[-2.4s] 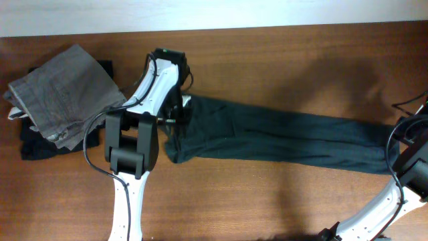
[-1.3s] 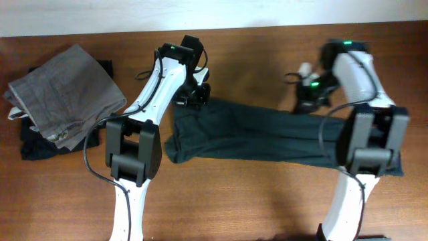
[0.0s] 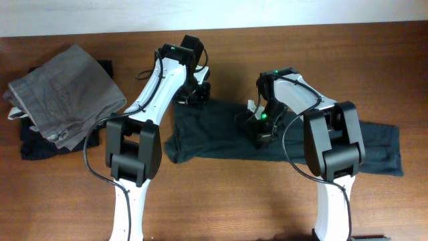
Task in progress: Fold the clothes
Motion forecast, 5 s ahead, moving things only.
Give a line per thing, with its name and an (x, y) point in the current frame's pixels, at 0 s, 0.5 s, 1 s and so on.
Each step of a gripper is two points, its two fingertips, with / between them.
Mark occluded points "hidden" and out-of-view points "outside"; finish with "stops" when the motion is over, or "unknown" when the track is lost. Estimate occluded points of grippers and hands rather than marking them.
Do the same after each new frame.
dark teal garment: (273, 135) (273, 135) (273, 135) (273, 135) (273, 135) (273, 135) (279, 134) (279, 132) (260, 132) (251, 131) (249, 132)
robot's left gripper: (200, 107)/(202, 107) (200, 107)/(202, 107) (184, 89)/(194, 88) (143, 75)/(157, 72) (144, 75)/(160, 72) (144, 74)/(160, 71) stops
robot's right gripper: (259, 148)/(259, 148) (277, 142)/(277, 142) (342, 128)/(361, 137) (399, 137)/(416, 150) (392, 143)/(412, 155) (389, 152)/(394, 155) (401, 143)/(402, 143) (386, 112)/(386, 112) (317, 103)/(318, 103) (271, 106)/(271, 106) (257, 122)/(259, 122)

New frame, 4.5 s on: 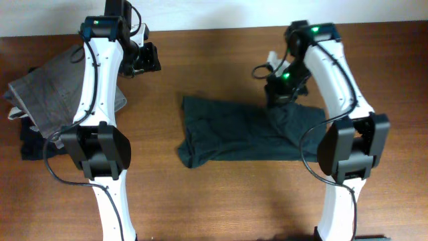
dark teal garment: (251, 131) (249, 132) (249, 132) (249, 132) (262, 131) (284, 129) (298, 127) (284, 125) (267, 127) (259, 130) (259, 131)
robot's right gripper: (271, 106)/(271, 106) (257, 122)/(259, 122) (271, 106)/(296, 108) (323, 117)/(340, 121) (311, 133)/(323, 137) (331, 130)/(332, 130) (364, 113)/(364, 113) (309, 98)/(310, 98) (271, 104)/(271, 104) (249, 122)/(249, 122) (225, 131)/(243, 126)

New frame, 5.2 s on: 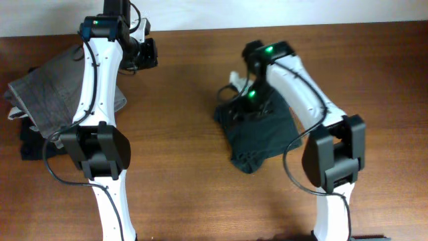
robot's left gripper: (158, 63)/(158, 63) (216, 68)/(216, 68) (234, 96)/(234, 96) (228, 116)/(228, 116) (226, 116)/(226, 116) (227, 109)/(227, 109) (239, 118)/(239, 118) (247, 141)/(247, 141) (240, 158)/(240, 158) (236, 114)/(246, 117) (215, 120)/(240, 120)
robot's right gripper: (235, 122)/(251, 119) (274, 89)/(274, 89) (274, 90)/(274, 90) (273, 97)/(273, 97) (276, 101)/(277, 101) (300, 100)/(300, 100) (296, 112)/(296, 112) (279, 144)/(279, 144) (275, 148)/(276, 148) (283, 115)/(292, 117) (307, 101)/(331, 106)

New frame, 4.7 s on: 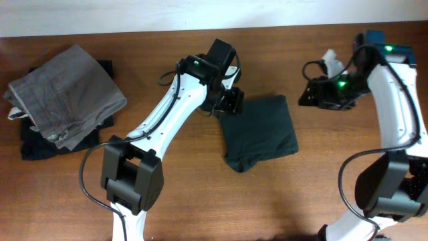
dark teal garment: (258, 131) (258, 131) (258, 131) (259, 131) (257, 129) (243, 116) (221, 95) (218, 97) (216, 99) (214, 95) (192, 76)
robot's left gripper: (220, 108)/(241, 110) (219, 126)/(244, 127) (226, 132)/(251, 135) (230, 136)/(245, 136) (239, 132)/(240, 133) (221, 116)/(223, 117) (198, 91)/(200, 91) (182, 105)/(205, 108) (184, 115)/(204, 114) (195, 113)/(197, 113) (176, 75)/(178, 76)
robot's right gripper: (301, 103)/(320, 106) (308, 100)/(332, 104) (308, 100)/(333, 104) (308, 100)/(333, 104) (308, 98)/(337, 104) stops

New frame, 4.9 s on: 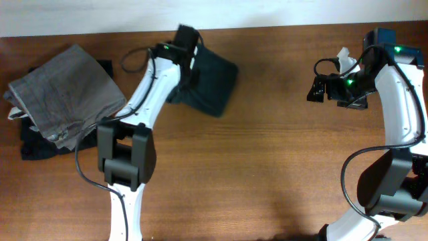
dark teal garment: (204, 79) (146, 64) (87, 49) (62, 52) (60, 60) (61, 70) (63, 80) (64, 84) stops
robot's left gripper: (181, 81)/(184, 82) (140, 51)/(143, 51) (66, 34)/(70, 34) (41, 50)/(44, 48) (38, 52)/(41, 50) (52, 72)/(55, 70) (37, 105)/(60, 86) (57, 89)/(57, 89) (69, 104)/(69, 104) (36, 86)/(36, 86) (27, 94)/(28, 93)

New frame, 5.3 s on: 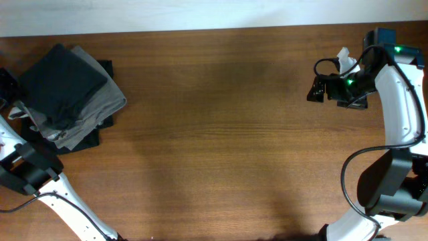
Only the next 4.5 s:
robot's left gripper: (26, 95)/(26, 95) (19, 82)/(19, 82) (48, 40)/(62, 31) (52, 41)/(82, 23) stops
robot's right gripper: (308, 98)/(337, 104) (308, 98)/(337, 104) (308, 98)/(337, 104) (307, 97)/(337, 100) (297, 119)/(336, 101) (318, 183)/(365, 158) (289, 152)/(328, 134) (292, 145)/(329, 135) (293, 147)/(328, 141) (293, 148)/(327, 143)

